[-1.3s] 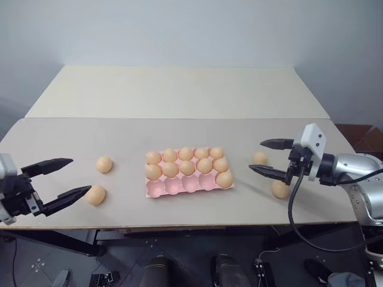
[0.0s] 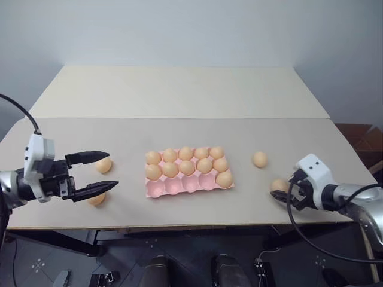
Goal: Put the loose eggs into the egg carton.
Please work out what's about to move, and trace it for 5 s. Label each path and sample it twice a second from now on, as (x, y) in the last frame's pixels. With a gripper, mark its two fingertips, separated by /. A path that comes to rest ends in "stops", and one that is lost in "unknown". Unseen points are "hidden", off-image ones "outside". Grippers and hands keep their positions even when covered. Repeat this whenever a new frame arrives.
light brown egg: (279, 188) (254, 185) (223, 182) (205, 181) (204, 180) (202, 180) hidden (202, 180) stops
light brown egg: (260, 160) (259, 159) (258, 159) (258, 159) (257, 157) (256, 156) (212, 166) (184, 178) (183, 182) stops
light brown egg: (95, 195) (94, 195) (93, 196) (92, 196) (91, 198) (90, 199) (89, 200) (89, 200) (87, 200) (88, 200) (91, 200)
light brown egg: (104, 164) (103, 165) (101, 165) (100, 165) (99, 166) (97, 167) stops
left gripper: (110, 154)/(119, 182) (111, 156)/(119, 183) (110, 157)/(119, 184) (103, 161)/(112, 188) (101, 161)/(111, 189) (99, 162)/(109, 189) (97, 162)/(108, 190) (96, 163)/(107, 191) (88, 167)/(100, 194) (85, 176)/(99, 196) (89, 187)/(104, 197)
right gripper: (284, 182)/(270, 192) (270, 169)/(256, 182) (256, 153)/(241, 170) (269, 154)/(252, 171) (263, 152)/(248, 165) (256, 149)/(244, 159) (212, 158)/(200, 170) (191, 155)/(177, 172) (238, 155)/(225, 177) (264, 157)/(252, 179) (261, 151)/(249, 175)

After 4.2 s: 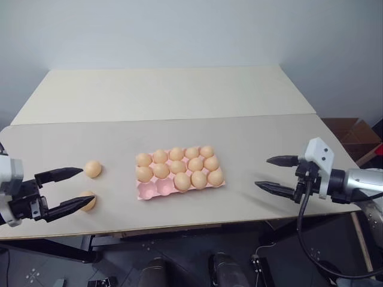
light brown egg: (86, 201) (89, 200) (92, 199) (96, 174) (120, 161) (145, 174) (165, 184) (170, 183) stops
light brown egg: (93, 169) (95, 168) (97, 167) (101, 166) (104, 166) hidden (95, 168) (100, 165) (102, 165) (105, 167) (126, 175)
left gripper: (83, 170)/(95, 196) (87, 180)/(101, 197) (91, 191)/(107, 197) (95, 166)/(111, 176) (117, 147)/(128, 165) (132, 149)/(139, 171) (120, 146)/(127, 172) (68, 172)/(86, 193) (71, 162)/(96, 169) (108, 162)/(121, 167) (131, 168)/(139, 178)
right gripper: (266, 160)/(254, 182) (263, 154)/(251, 177) (260, 148)/(248, 173) (258, 146)/(245, 170) (257, 144)/(243, 168) (257, 143)/(242, 167) (256, 142)/(241, 167) (253, 146)/(241, 171) (253, 143)/(241, 169) (253, 142)/(241, 168) (256, 141)/(242, 166)

